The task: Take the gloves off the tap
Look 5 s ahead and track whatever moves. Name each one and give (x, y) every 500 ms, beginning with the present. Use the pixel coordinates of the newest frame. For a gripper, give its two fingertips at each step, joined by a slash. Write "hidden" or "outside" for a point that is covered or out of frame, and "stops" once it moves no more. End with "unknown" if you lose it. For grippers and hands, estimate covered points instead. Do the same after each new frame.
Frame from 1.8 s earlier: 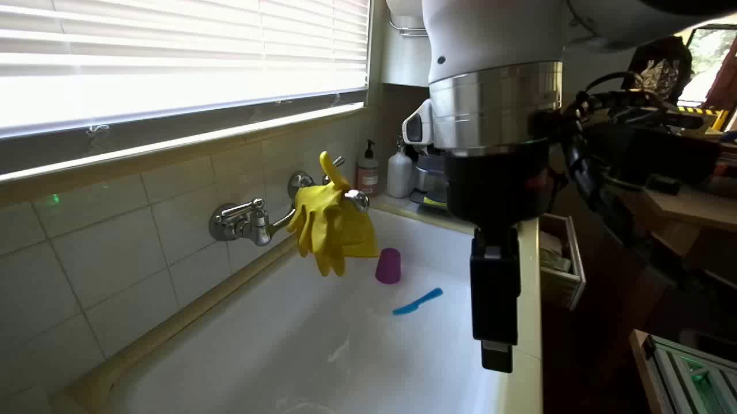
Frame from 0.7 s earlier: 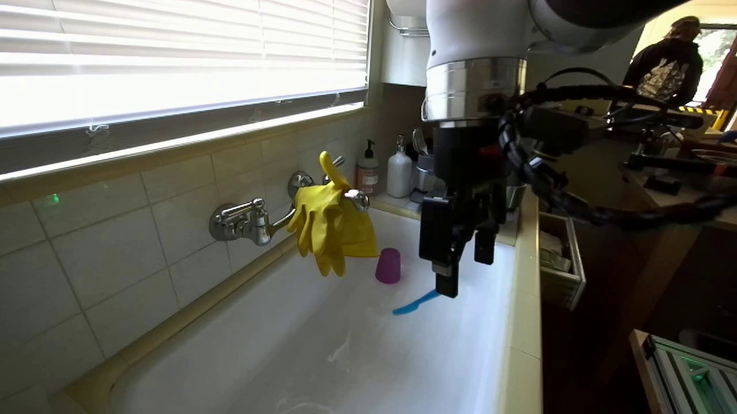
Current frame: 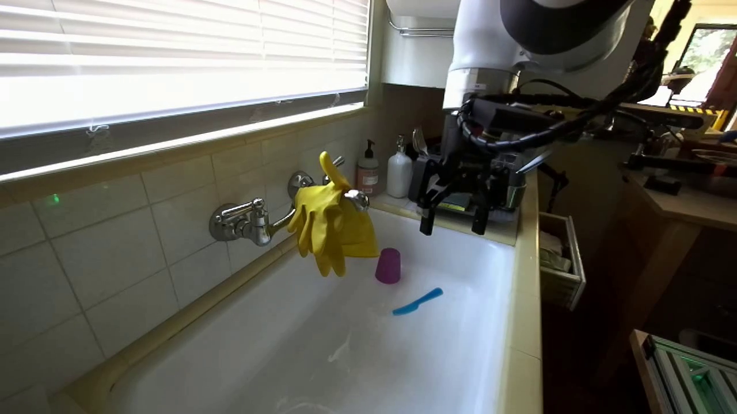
gripper: (476, 233)/(428, 234) (465, 228)/(415, 217) (453, 216)/(405, 199) (433, 209)/(393, 184) (411, 215)/(378, 188) (396, 224)/(367, 197) (383, 232)/(358, 205) (371, 240)/(349, 213) (359, 241)/(339, 214) (347, 243)/(334, 224) (339, 232)/(337, 230)

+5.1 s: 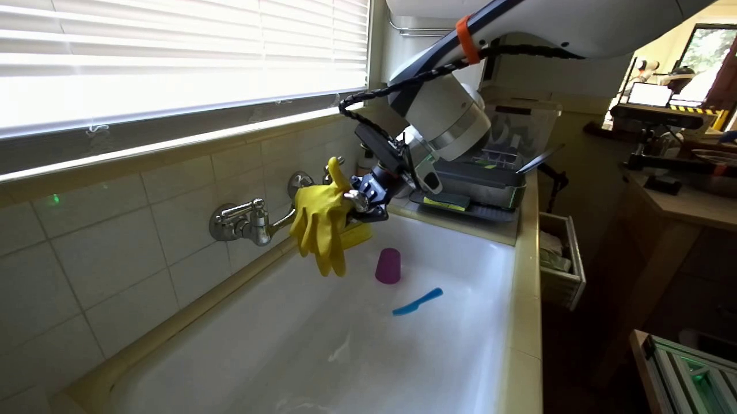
yellow rubber glove: (329, 219) (329, 217) (330, 210) (332, 200) (342, 187) (354, 178) (412, 182) (456, 190) (484, 199) (517, 215) (549, 236)
yellow rubber glove: (325, 222) (325, 218) (324, 210) (325, 199) (331, 188) (341, 178) (395, 184) (442, 196) (471, 205) (504, 220) (535, 242)
gripper: (339, 228)/(339, 227) (340, 211)/(340, 210) (341, 191)/(340, 190) (346, 171)/(345, 170) (354, 156)/(354, 156) (373, 152)/(372, 151) (400, 151)/(399, 150) (435, 161)/(434, 160) (469, 178)/(468, 178) (506, 197)/(505, 196) (548, 224)/(547, 224)

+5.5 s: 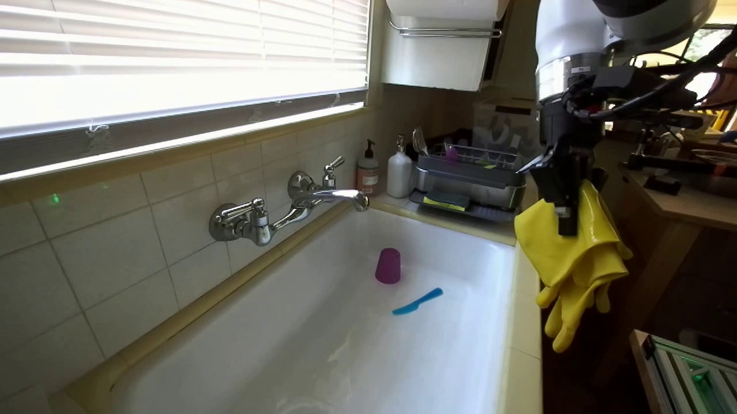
yellow rubber glove: (578, 255) (588, 267) (583, 276) (562, 279) (540, 281) (525, 282) (516, 281) (514, 283) (513, 285) (511, 288) (509, 290)
yellow rubber glove: (564, 262) (576, 273) (572, 284) (551, 291) (534, 295) (524, 297) (518, 298) (517, 299) (516, 302) (515, 304) (513, 307)
gripper: (571, 236)/(570, 236) (586, 251)/(585, 252) (578, 261)/(577, 261) (554, 264)/(553, 264) (521, 264)/(520, 264) (496, 265)/(495, 265) (477, 266)/(476, 266) (475, 274)/(474, 274) (475, 278)/(474, 278) (473, 284)/(472, 284) (476, 289)/(469, 289)

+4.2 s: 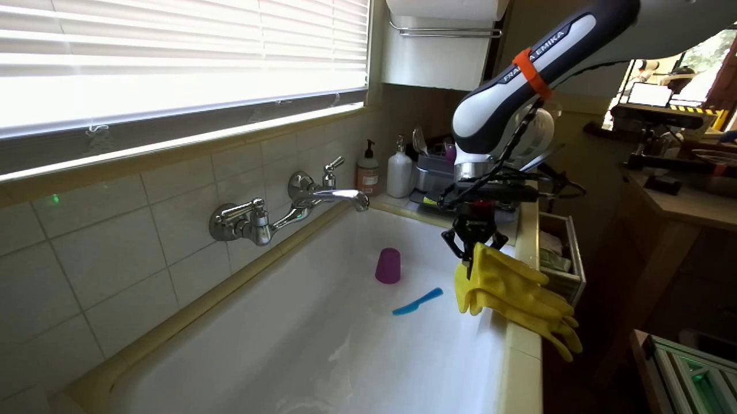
yellow rubber glove: (512, 286) (511, 289) (500, 298) (437, 347) (423, 353) stops
yellow rubber glove: (516, 302) (514, 306) (513, 309) (516, 318) stops
gripper: (474, 280)/(473, 280) (473, 286)/(472, 286) (481, 288)/(463, 288) (496, 281)/(455, 283) (498, 278)/(455, 280) (485, 273)/(442, 274) (484, 276)/(442, 277) (468, 289)/(430, 293) (456, 304)/(421, 312) (447, 315)/(414, 326) (436, 330)/(416, 337)

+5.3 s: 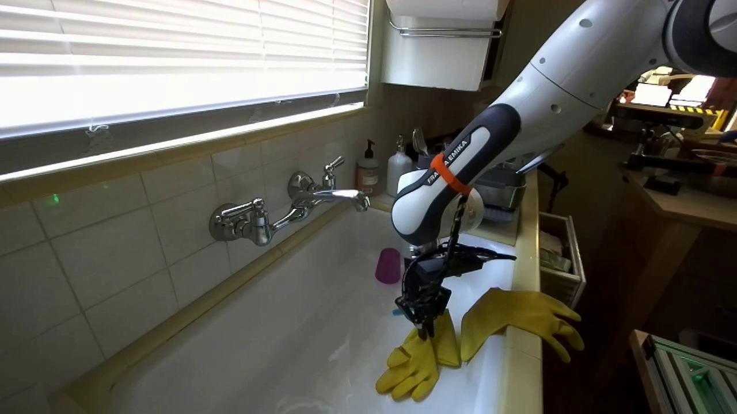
yellow rubber glove: (420, 355) (422, 355) (432, 344) (447, 316) (455, 282) (462, 251) (492, 247) (522, 261) (535, 271) (538, 290) (535, 305)
gripper: (431, 335)/(423, 338) (428, 331)/(427, 332) (433, 317)/(432, 318) (450, 288)/(450, 288) (458, 254)/(457, 254) (464, 220)/(463, 221) (498, 213)/(497, 213) (529, 233)/(529, 233) (545, 240)/(545, 241) (539, 262)/(539, 263) (532, 278)/(533, 279)

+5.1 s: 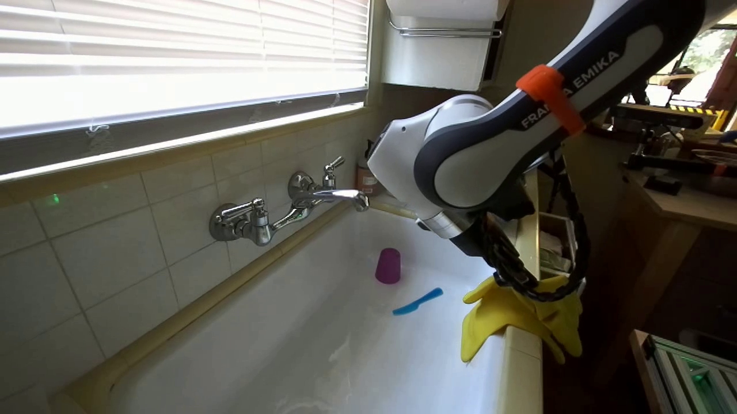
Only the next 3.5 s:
gripper: (531, 282)/(531, 283) (528, 286)/(531, 297) (523, 274)/(530, 307) (521, 271)/(527, 309) (506, 262)/(507, 298) (494, 251)/(487, 283) (500, 229)/(486, 258) (510, 208)/(493, 232)

